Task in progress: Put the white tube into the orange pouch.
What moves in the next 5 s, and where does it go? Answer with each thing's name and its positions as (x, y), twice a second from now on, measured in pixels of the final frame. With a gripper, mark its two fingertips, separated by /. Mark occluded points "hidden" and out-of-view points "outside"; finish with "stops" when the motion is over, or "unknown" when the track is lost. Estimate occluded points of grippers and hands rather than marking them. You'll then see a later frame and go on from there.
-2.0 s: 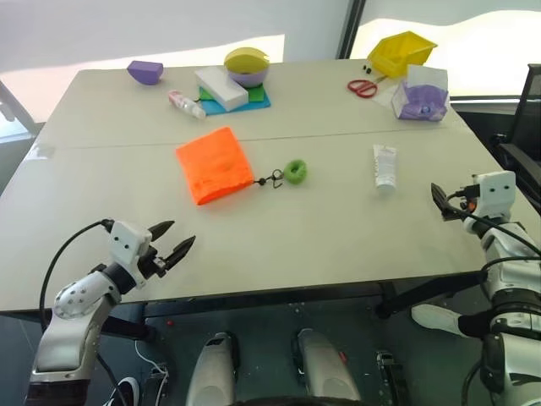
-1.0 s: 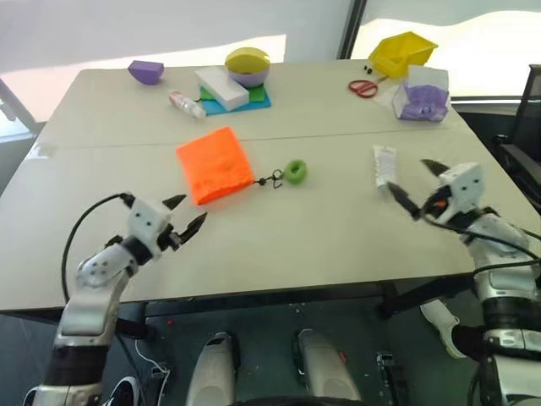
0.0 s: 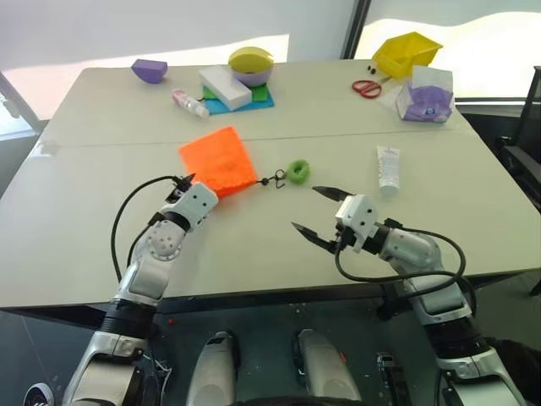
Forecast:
white tube: (387, 169) (387, 169) (387, 169) (391, 170) (368, 164) (314, 186) (259, 207) (244, 207) (248, 207) (255, 206) (237, 203)
left gripper: (196, 173)/(211, 196) (209, 195)/(212, 199) (208, 200)/(211, 203) (211, 199)/(215, 202) (213, 198)/(216, 201) (209, 194)/(213, 197) (205, 189)/(209, 193) (201, 187)/(205, 190) (205, 188)/(208, 191) (211, 193)/(214, 196) (217, 193)/(220, 196)
right gripper: (291, 222)/(311, 188) (299, 220)/(321, 186) (374, 175)/(401, 167) (374, 187)/(399, 184) (362, 186)/(382, 179) (313, 207)/(331, 195) (263, 228)/(281, 211) (252, 229)/(268, 211) (257, 228)/(273, 211) (265, 226)/(281, 211) (244, 224)/(257, 207)

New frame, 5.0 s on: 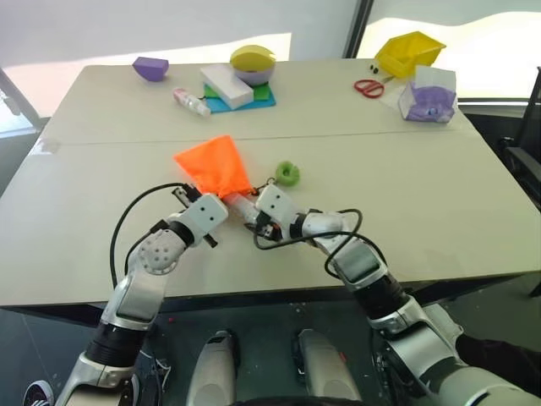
white tube: (238, 203) (230, 196) hidden hidden hidden hidden (211, 183) (211, 183) hidden hidden hidden
left gripper: (217, 193)/(221, 196) (212, 194)/(215, 197) (211, 192)/(214, 195) (210, 191)/(213, 195) (209, 191)/(213, 195) (211, 193)/(214, 196) (210, 197)/(214, 200) (210, 199)/(213, 202) (210, 201)/(213, 205) (225, 195)/(234, 206) (244, 178)/(255, 197)
right gripper: (244, 224)/(258, 207) (240, 217)/(253, 200) (223, 203)/(236, 187) (212, 197)/(223, 183) (207, 201)/(219, 182) (216, 218)/(232, 188) (248, 207)/(265, 180) (271, 172)/(289, 162) (279, 172)/(287, 165) (286, 184)/(294, 177) (288, 187)/(296, 180)

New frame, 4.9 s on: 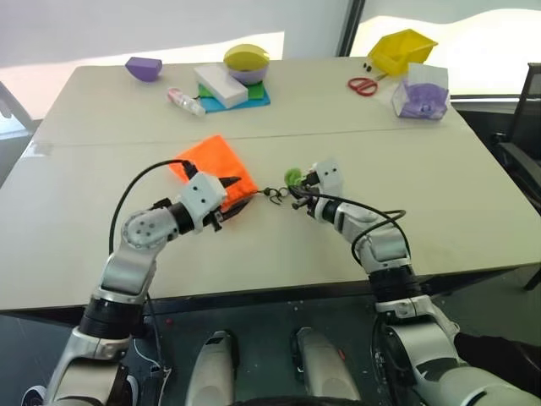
green ring on drawstring: (295, 178) (295, 177) (294, 176) (294, 177) (293, 177) (299, 174) (316, 166) (332, 159) (339, 158) (341, 166) (341, 171)
left gripper: (242, 178)/(254, 196) (256, 183)/(263, 198) (265, 182)/(272, 197) (269, 186)/(275, 200) (271, 190)/(274, 198) (268, 192)/(270, 197) (259, 195)/(261, 200) (250, 197)/(251, 203) (231, 192)/(238, 201) (189, 181)/(209, 196) (164, 175)/(191, 193)
right gripper: (288, 188)/(296, 180) (288, 186)/(295, 179) (288, 185)/(294, 178) (287, 186)/(294, 178) (286, 186)/(293, 178) (292, 183)/(299, 175) (307, 175)/(315, 168) (323, 168)/(332, 160) (326, 178)/(336, 165) (317, 213)/(332, 187) (312, 234)/(329, 200)

